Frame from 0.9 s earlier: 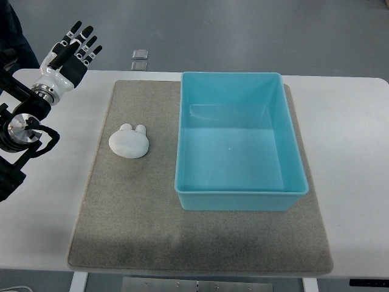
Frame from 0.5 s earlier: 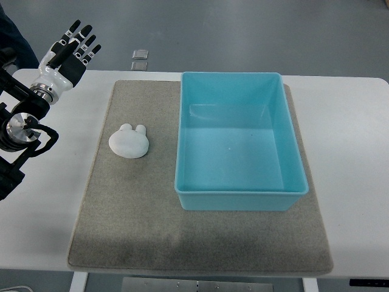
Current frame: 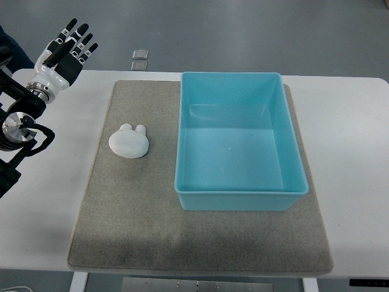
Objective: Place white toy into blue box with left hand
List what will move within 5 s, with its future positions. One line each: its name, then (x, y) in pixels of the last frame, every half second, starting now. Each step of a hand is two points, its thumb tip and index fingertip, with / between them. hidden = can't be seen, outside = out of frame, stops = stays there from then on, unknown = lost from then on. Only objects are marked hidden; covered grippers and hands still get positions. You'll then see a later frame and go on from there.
white bunny-head toy: (129, 142) (129, 142) (129, 142) (129, 142) (129, 142) (129, 142) (129, 142) (129, 142) (129, 142) (129, 145) (131, 99)
left robot hand: (87, 25)/(75, 19) (83, 26)/(70, 12) (86, 42)/(77, 17) (110, 89)/(113, 51) (124, 130)/(138, 84) (120, 142)/(139, 97) (120, 149)/(142, 106) (116, 157)/(143, 115) (122, 159)/(146, 128) (131, 156)/(142, 135) (136, 105)/(142, 84)

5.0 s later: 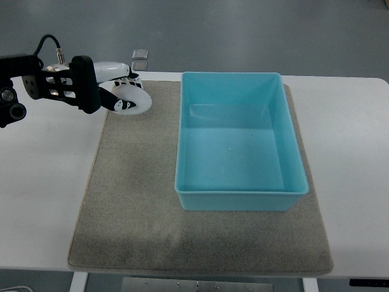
white bunny-head toy: (131, 99) (196, 93) (216, 136) (219, 141) (221, 145) stops
left robot hand: (136, 105)/(142, 84) (200, 100)/(207, 76) (219, 144)/(228, 121) (211, 107)/(215, 72) (204, 70)/(202, 22) (160, 23)/(141, 2) (137, 12)/(121, 1) (105, 22)/(100, 17) (102, 41)/(100, 35) (109, 57)/(109, 51) (115, 56)/(108, 50)

